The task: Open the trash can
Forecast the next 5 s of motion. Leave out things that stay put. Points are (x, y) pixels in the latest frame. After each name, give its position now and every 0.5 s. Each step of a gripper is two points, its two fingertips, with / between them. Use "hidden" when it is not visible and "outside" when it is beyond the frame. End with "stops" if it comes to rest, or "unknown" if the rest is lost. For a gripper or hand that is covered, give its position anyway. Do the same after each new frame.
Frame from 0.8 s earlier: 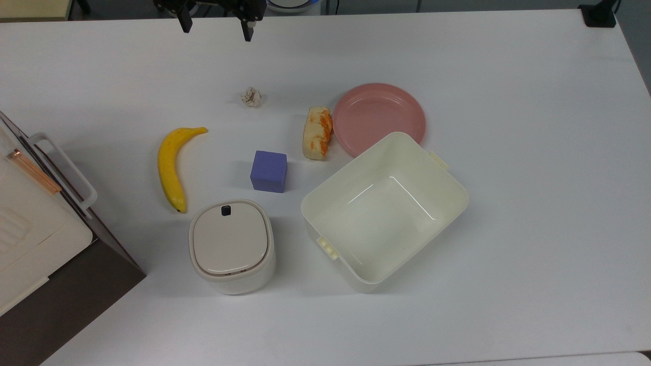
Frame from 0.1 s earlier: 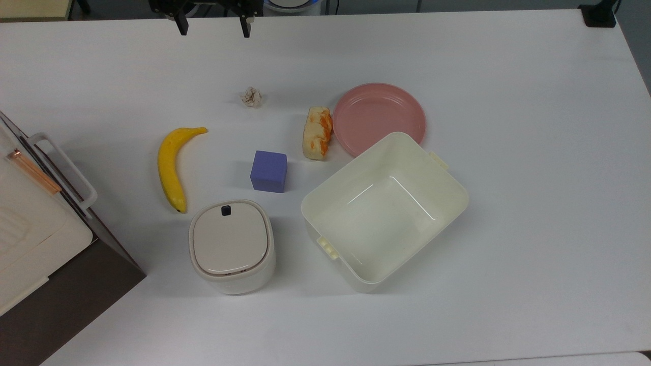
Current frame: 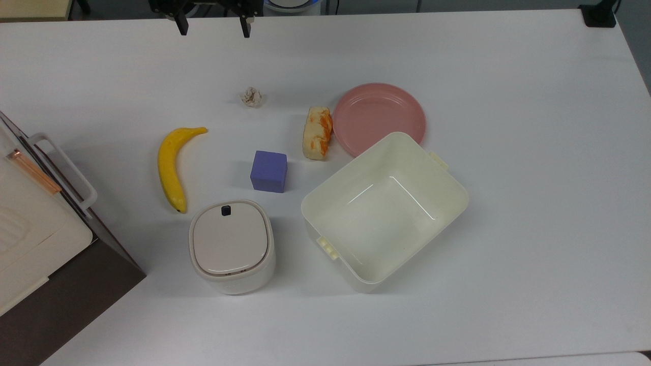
gripper: (189, 33)/(245, 36) (189, 34)/(245, 36) (188, 34)/(245, 36) (188, 34)/(245, 37) (189, 34)/(245, 37) (198, 50)/(235, 51) (213, 98)/(214, 98) (213, 169)/(213, 170) (212, 190)/(213, 191) (209, 200)/(210, 201) (213, 207)/(213, 207)

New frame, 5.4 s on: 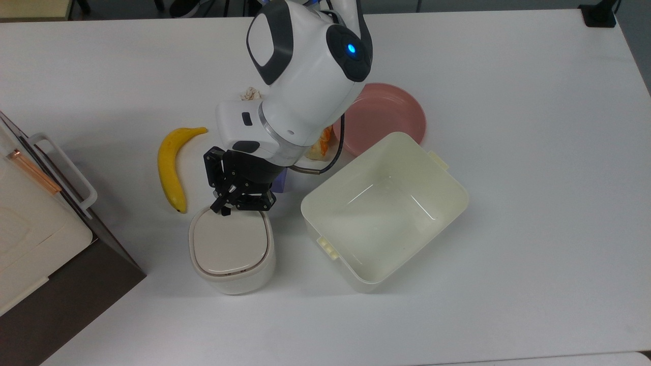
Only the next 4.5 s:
gripper: (216, 208)/(217, 208) (213, 211)/(213, 211) (212, 211)/(212, 212) (186, 206)/(187, 206) (189, 194)/(189, 195) (202, 93)/(202, 93) (199, 59)/(201, 59) (175, 42)/(223, 44) (164, 30)/(223, 33) (180, 28)/(237, 31)

